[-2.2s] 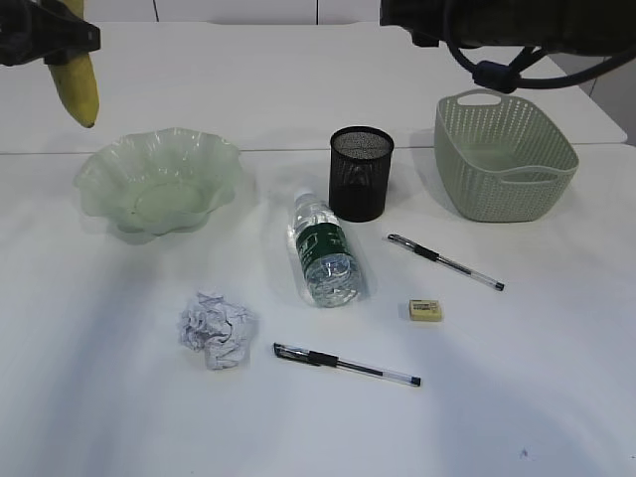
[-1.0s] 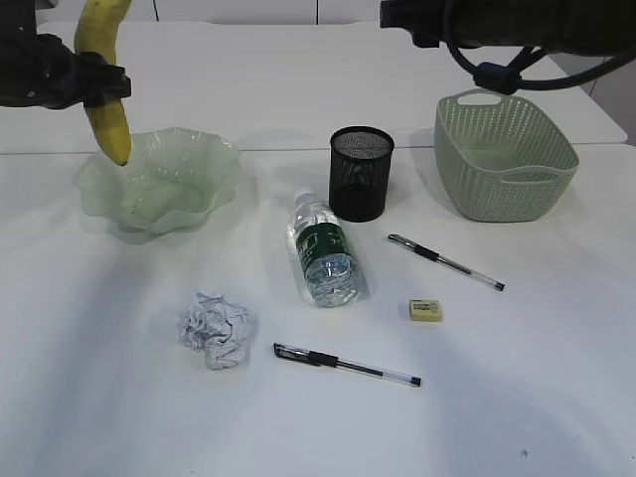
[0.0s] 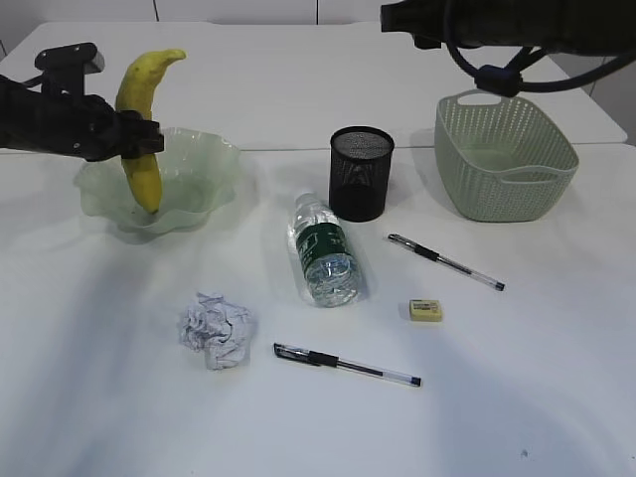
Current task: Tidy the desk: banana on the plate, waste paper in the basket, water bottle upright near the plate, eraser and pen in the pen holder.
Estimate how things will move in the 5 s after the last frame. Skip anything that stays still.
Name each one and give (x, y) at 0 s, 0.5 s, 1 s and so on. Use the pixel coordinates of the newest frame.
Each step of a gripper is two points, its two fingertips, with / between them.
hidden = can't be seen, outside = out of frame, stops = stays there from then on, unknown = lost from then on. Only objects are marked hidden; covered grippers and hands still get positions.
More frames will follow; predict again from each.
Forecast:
yellow banana: (140, 128) (150, 150) (169, 165) (187, 179) stops
robot's left gripper: (141, 140)/(159, 138) (141, 150)/(161, 148) (141, 154)/(162, 152) (143, 155)/(164, 154) (134, 121)/(155, 121) (122, 82)/(145, 83) (112, 42)/(136, 43) (102, 5)/(126, 9) outside outside outside
robot's right gripper: (403, 19)/(432, 14) (403, 19)/(432, 14) (403, 19)/(432, 14) (394, 19)/(423, 15) (361, 24)/(388, 20) (321, 80)/(345, 74) (305, 153)/(325, 142) (289, 211)/(304, 193) (267, 246)/(281, 223) (257, 266)/(272, 245) (243, 282)/(260, 262)

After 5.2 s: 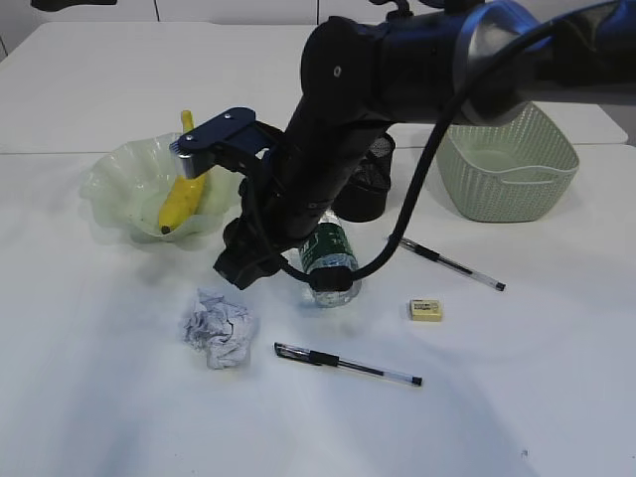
robot's left gripper: outside outside outside outside (100, 0)/(122, 6) (100, 7)/(122, 13) (101, 9)/(123, 15) (102, 13)/(124, 19) (103, 15)/(125, 20) (105, 18)/(126, 23) (108, 21)/(129, 25)
robot's right gripper: (240, 281)/(258, 262) (223, 302)/(250, 273) (218, 298)/(245, 268) (210, 293)/(238, 264) (207, 296)/(237, 264) (218, 318)/(252, 282) (216, 326)/(251, 290) (215, 337)/(250, 301) (220, 332)/(248, 303) (225, 318)/(237, 306) (230, 312)/(232, 311)

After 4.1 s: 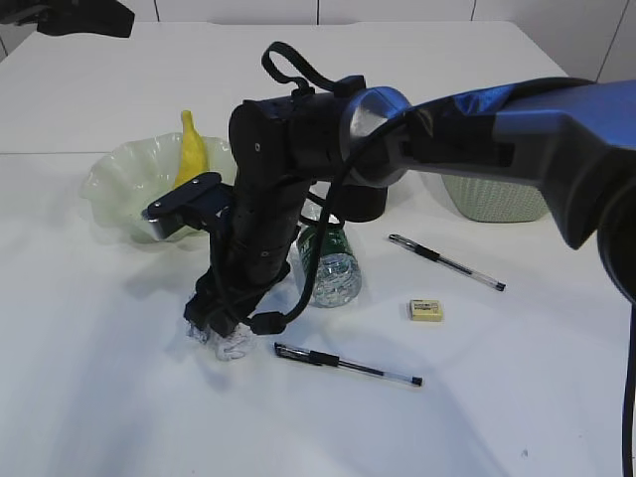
crumpled paper ball: (220, 328) (217, 322) (215, 317) (208, 299) (199, 256) (195, 207) (234, 170) (289, 129) (347, 102) (377, 91) (411, 79)
robot's left gripper: (103, 16)/(125, 20) (106, 18)/(127, 22) (109, 22)/(130, 26) (110, 23)/(130, 27) (110, 22)/(131, 26) (110, 22)/(131, 26) (111, 24)/(132, 27) (111, 24)/(132, 27) (113, 26)/(133, 29) (115, 30)/(135, 33) (116, 32)/(136, 35)
robot's right gripper: (222, 329)/(245, 305) (227, 316)/(235, 308) (231, 313)/(232, 312) (219, 287)/(220, 286) (198, 238)/(199, 238) (210, 195)/(211, 194) (243, 164)/(244, 164) (302, 121)/(303, 121) (361, 97)/(362, 97) (381, 86)/(382, 86) (423, 74)/(424, 74)

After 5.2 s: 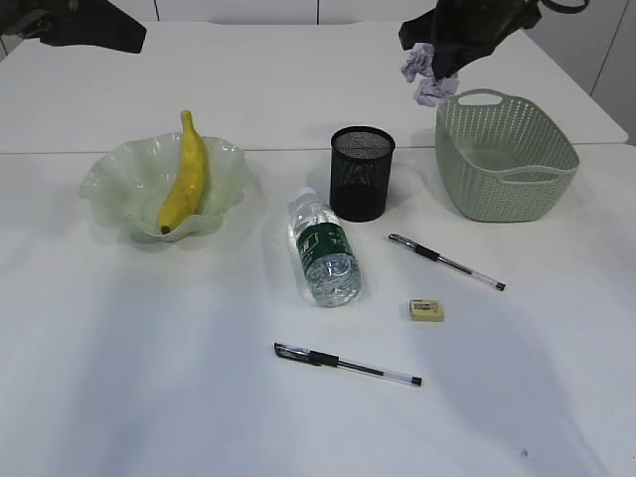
crumpled paper ball: (430, 76) (493, 69) (513, 67) (505, 93) (497, 120) (500, 124) (505, 124) (498, 145) (488, 170) stops
robot's left gripper: (118, 34)/(137, 37) (117, 17)/(135, 20) (115, 13)/(134, 16) (117, 17)/(135, 18) (117, 17)/(135, 19) (117, 18)/(135, 20) (118, 21)/(136, 22) (119, 22)/(136, 23) (119, 23)/(137, 24) (119, 23)/(137, 24) outside
robot's right gripper: (443, 71)/(444, 71) (506, 65)/(507, 65) (529, 64)/(529, 64) (519, 91)/(520, 91) (510, 118)/(511, 118) (511, 121)/(512, 121) (516, 121)/(521, 120) (500, 123)/(528, 124) (506, 107)/(538, 108) (505, 75)/(538, 80) (452, 33)/(496, 54)

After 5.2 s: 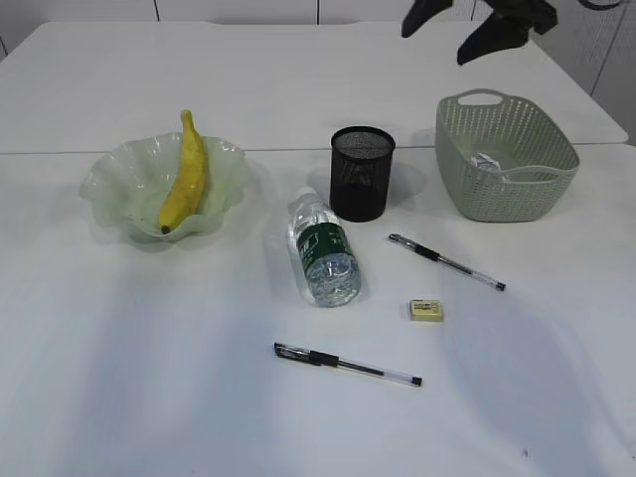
robot's left gripper: outside outside outside outside outside outside outside/(24, 16) outside/(13, 39) outside/(8, 52) stops
robot's right gripper: (416, 32)/(463, 55) (342, 55)/(394, 70) (327, 99)/(378, 107) (320, 146)/(369, 149) (313, 183)/(360, 181) (318, 187)/(365, 183) (292, 197)/(339, 191) (299, 200)/(345, 192) (304, 215)/(349, 205) (297, 209)/(341, 199) (295, 210)/(339, 201)

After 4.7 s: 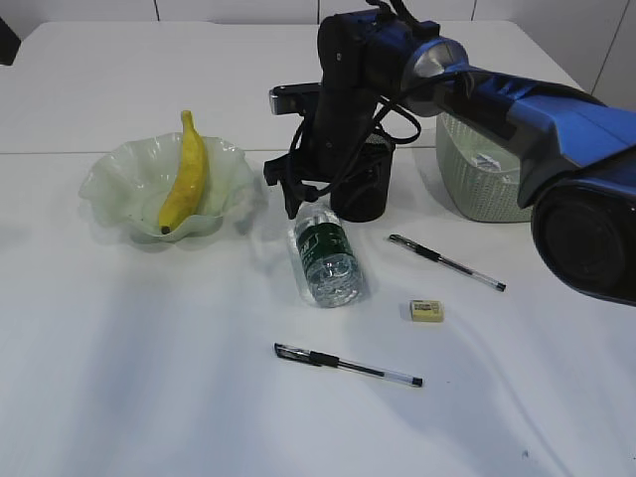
water bottle with green label: (324, 250) (325, 250) (325, 250) (326, 250) (327, 250) (327, 250) (327, 249) (325, 244) (323, 239) (321, 225) (314, 178)
robot's left gripper: outside/(8, 52) outside/(8, 53) outside/(8, 54) outside/(7, 56) outside/(7, 60) outside/(6, 61) outside/(6, 62) stops
robot's right gripper: (296, 211)/(339, 202) (296, 214)/(339, 205) (295, 223)/(338, 213) (296, 232)/(339, 222) (298, 231)/(337, 222) (298, 231)/(337, 222) (301, 231)/(335, 222) (303, 230)/(334, 223) (301, 230)/(329, 224) (294, 204)/(323, 199) (285, 161)/(315, 158)

